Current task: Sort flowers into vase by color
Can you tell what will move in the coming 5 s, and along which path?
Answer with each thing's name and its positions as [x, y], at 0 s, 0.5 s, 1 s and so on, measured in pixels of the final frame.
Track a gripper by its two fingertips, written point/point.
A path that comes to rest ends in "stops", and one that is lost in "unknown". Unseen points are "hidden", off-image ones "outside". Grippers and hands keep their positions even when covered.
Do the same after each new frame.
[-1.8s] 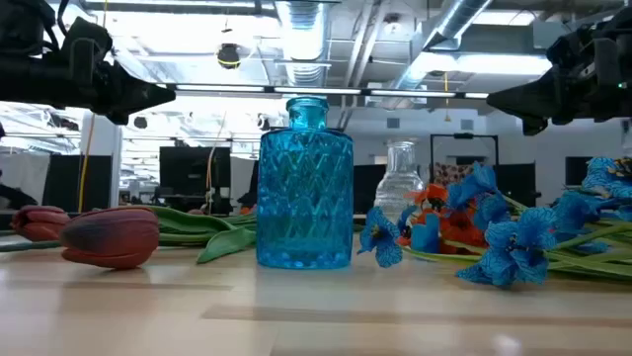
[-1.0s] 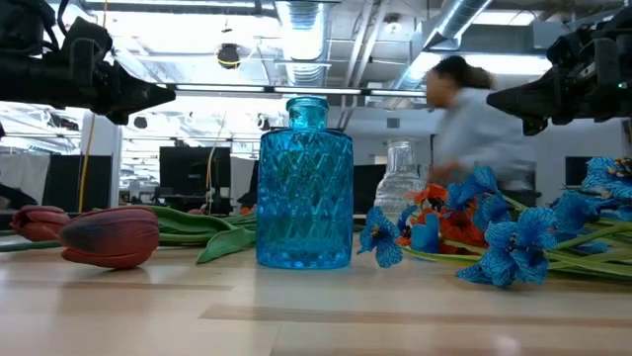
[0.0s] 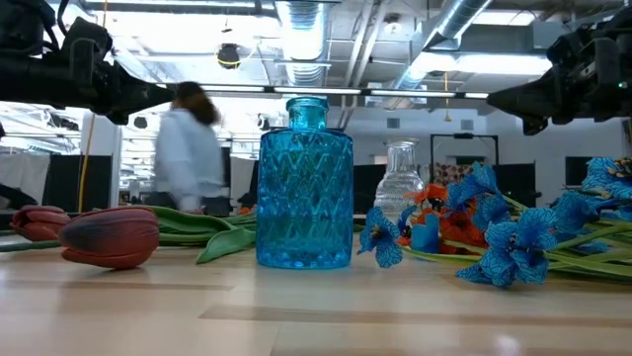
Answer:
robot's right gripper: [489, 101]/[488, 102] [493, 76]/[489, 84] [507, 29]/[491, 59] outside/[485, 31] [466, 39]/[485, 80] [511, 90]/[570, 117] [622, 184]/outside outside outside outside outside

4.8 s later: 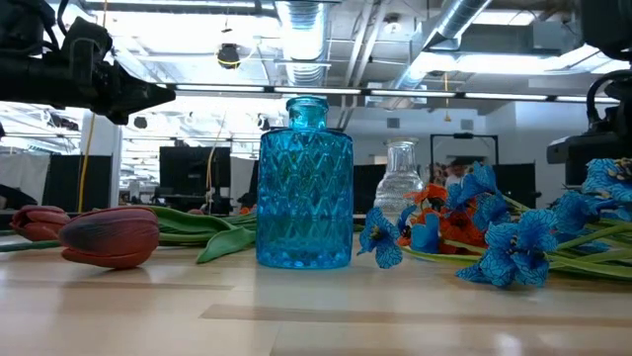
blue flower bunch: [583, 214] [581, 212] [579, 209] [548, 165] [498, 68] [454, 32] [415, 36] [380, 41] [385, 61] [383, 72] [383, 74]
robot's right gripper: outside outside outside [609, 206]/[614, 206] [488, 72]/[489, 74] [445, 39]/[446, 40] [382, 28]/[383, 29] [380, 54]/[381, 55] [380, 91]/[381, 92] [376, 101]/[378, 103] [376, 103]/[378, 104]

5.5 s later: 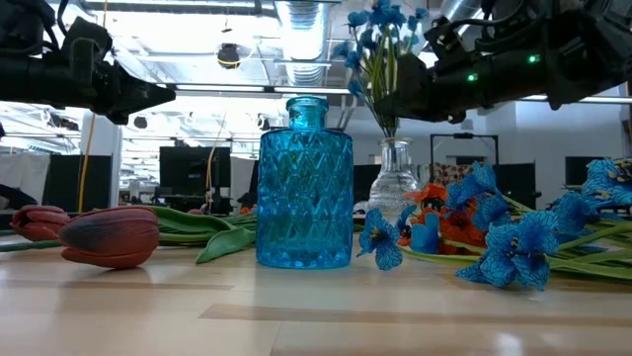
blue flower bunch: [383, 75] [393, 83] [389, 87] [385, 93] stops
red tulip: [186, 218] [186, 218] [186, 218] [186, 218] [186, 218] [186, 218] [186, 218] [186, 218] [189, 212] [197, 198] [204, 184]
robot's left gripper: [174, 99]/[174, 99] [174, 99]/[174, 99] [174, 99]/[174, 99] [175, 100]/[174, 95] [186, 109]/[192, 92] [194, 153]/[207, 143] [185, 191]/[203, 184] [184, 223]/[204, 217] [186, 230]/[200, 226] [192, 227]/[193, 227] [201, 203]/[201, 203]
robot's right gripper: [375, 106]/[381, 108] [387, 98]/[402, 104] [421, 113]/[434, 118] [432, 95]/[444, 103] [433, 94]/[445, 102] [435, 99]/[447, 106] stops

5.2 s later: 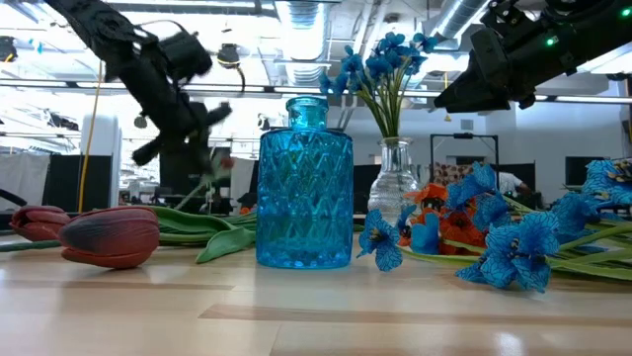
red tulip: [207, 178] [240, 92] [258, 57] [262, 52] [263, 58] [267, 73] [272, 94] [269, 108] stops
robot's left gripper: [215, 171]/[215, 171] [244, 70]/[244, 70] [259, 55]/[259, 55] [260, 49]/[260, 49] [263, 58]/[263, 58] [268, 81]/[268, 81] [269, 87]/[274, 85] [260, 108]/[271, 105] [244, 103]/[254, 101] [242, 109]/[252, 106] [242, 109]/[252, 106]
robot's right gripper: [435, 101]/[447, 108] [435, 101]/[447, 108] [436, 101]/[447, 108] [436, 101]/[447, 108] [436, 102]/[447, 108] [436, 103]/[448, 109] [436, 103]/[448, 109] [429, 112]/[438, 116] [437, 156]/[442, 155] [423, 181]/[424, 180] [390, 198]/[389, 197]

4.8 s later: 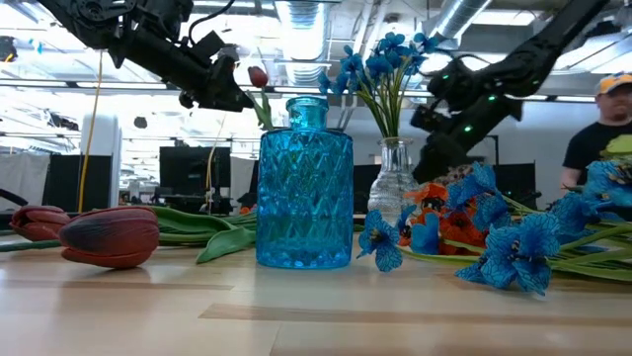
orange-red flower bunch: [336, 218] [336, 218] [336, 218] [336, 218] [336, 217] [340, 216] [349, 216] [355, 216] stops
robot's right gripper: [401, 187]/[401, 186] [391, 221]/[387, 219] [401, 230]/[394, 228] [397, 228]/[392, 226] [401, 242]/[397, 240] [407, 243]/[407, 243] [419, 221]/[419, 221] [447, 191]/[447, 191] [425, 193]/[424, 192] [419, 219]/[413, 216] [415, 234]/[409, 231]

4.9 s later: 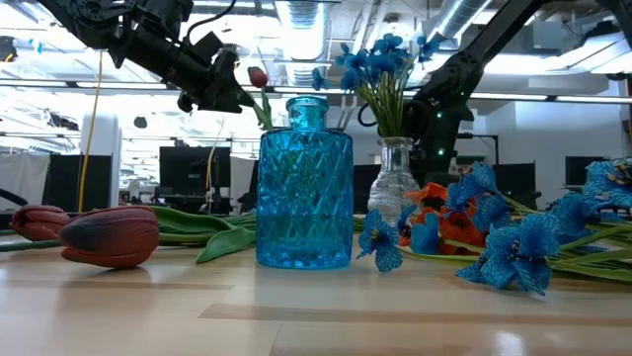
orange-red flower bunch: [355, 216] [355, 216] [355, 216] [383, 209] [395, 184] [393, 89] [377, 18] [399, 3] hidden hidden hidden
robot's left gripper: [242, 110]/[252, 105] [242, 110]/[252, 105] [242, 110]/[252, 105] [242, 110]/[253, 105] [242, 110]/[252, 105] [245, 104]/[255, 98] [267, 50]/[271, 38] [278, 16]/outside outside outside outside
robot's right gripper: [415, 234]/[408, 231] [429, 236]/[428, 235] [437, 236]/[436, 235] [468, 215]/[468, 215] [466, 181]/[466, 181] [437, 110]/[437, 110] [414, 54]/[414, 54] outside outside outside outside

